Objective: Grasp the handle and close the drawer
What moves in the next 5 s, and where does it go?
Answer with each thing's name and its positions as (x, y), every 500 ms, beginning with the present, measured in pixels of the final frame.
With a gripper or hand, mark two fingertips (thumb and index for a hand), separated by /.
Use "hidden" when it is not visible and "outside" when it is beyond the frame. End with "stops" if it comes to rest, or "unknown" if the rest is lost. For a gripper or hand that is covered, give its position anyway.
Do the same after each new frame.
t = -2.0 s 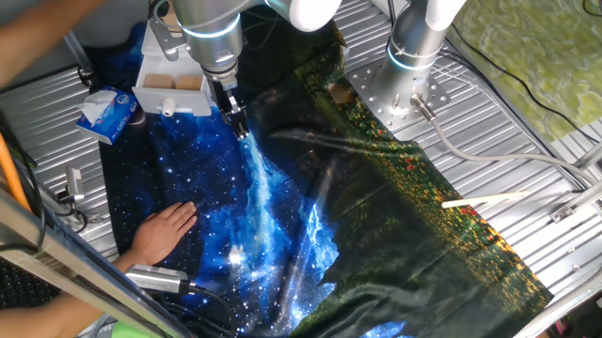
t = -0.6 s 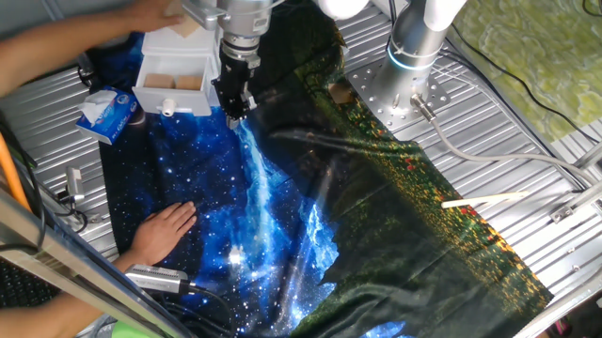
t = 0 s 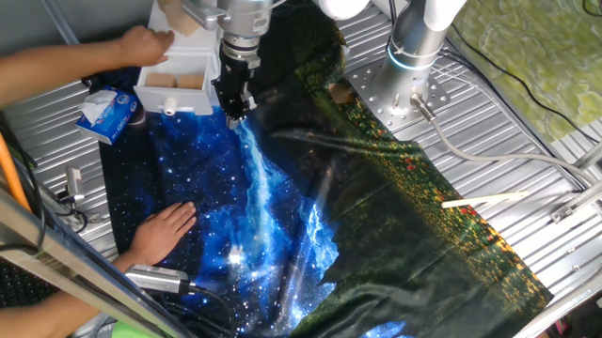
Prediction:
human hand on the left: (169, 58)/(173, 34) (173, 57)/(176, 32) (172, 56)/(170, 33) (119, 95)/(123, 79) outside outside outside outside outside outside outside
human hand on the right: (153, 215)/(180, 203) (147, 215)/(172, 203) (127, 200)/(152, 187) (56, 248)/(82, 253) outside outside outside outside outside outside outside

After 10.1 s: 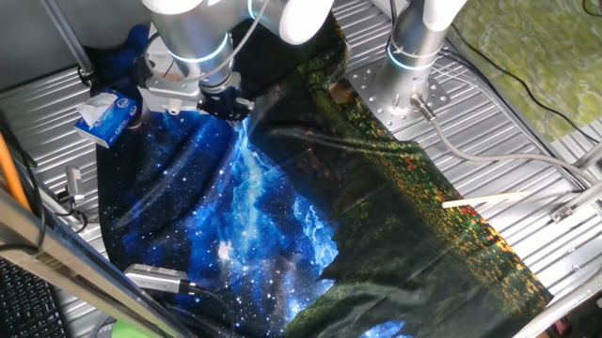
gripper: (234, 122)/(234, 122) (233, 123)/(233, 123) (232, 124)/(232, 124) (233, 123)/(233, 123) (233, 123)/(233, 123) (217, 125)/(217, 125) (193, 125)/(193, 125) (183, 125)/(182, 125) (181, 125)/(173, 124) (181, 122)/(171, 121) (182, 118)/(167, 117)

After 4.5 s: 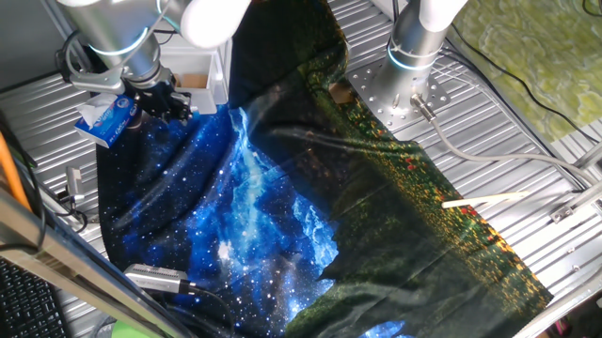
white drawer with knob: (178, 88) (178, 88) (178, 88) (178, 88) (178, 88) (178, 87) (179, 85) (180, 83) (183, 79) (186, 77) (187, 76)
gripper: (181, 122)/(171, 121) (182, 118)/(167, 117) (182, 116)/(166, 114) (182, 114)/(167, 113) (180, 114)/(170, 113) (181, 114)/(171, 113) (182, 110)/(172, 109) (183, 107)/(174, 107) (187, 104)/(178, 103) stops

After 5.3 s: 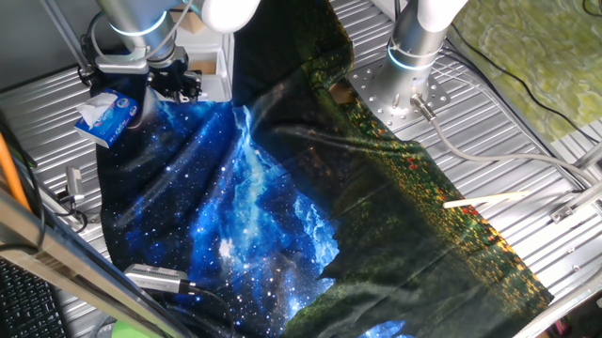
white drawer with knob: (187, 76) (188, 75) (188, 74) (190, 72) (191, 72) (192, 69) (193, 68) (193, 66) stops
gripper: (191, 101)/(181, 101) (192, 99)/(182, 99) (191, 99)/(182, 98) (193, 97)/(184, 97) (194, 96)/(184, 96) (194, 93)/(184, 93) (196, 93)/(186, 93) (197, 91)/(187, 90) (198, 91)/(188, 90) stops

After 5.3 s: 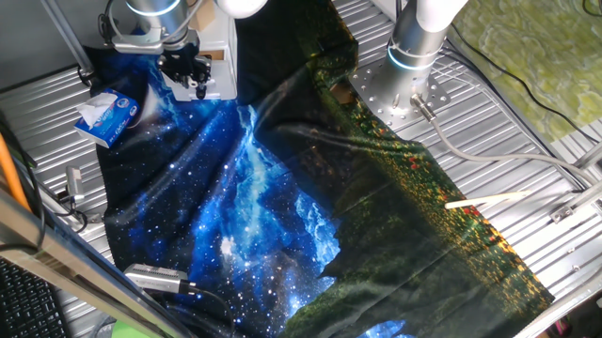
white drawer with knob: (196, 62) (196, 61) (196, 60) (197, 58) (198, 55) (198, 52) stops

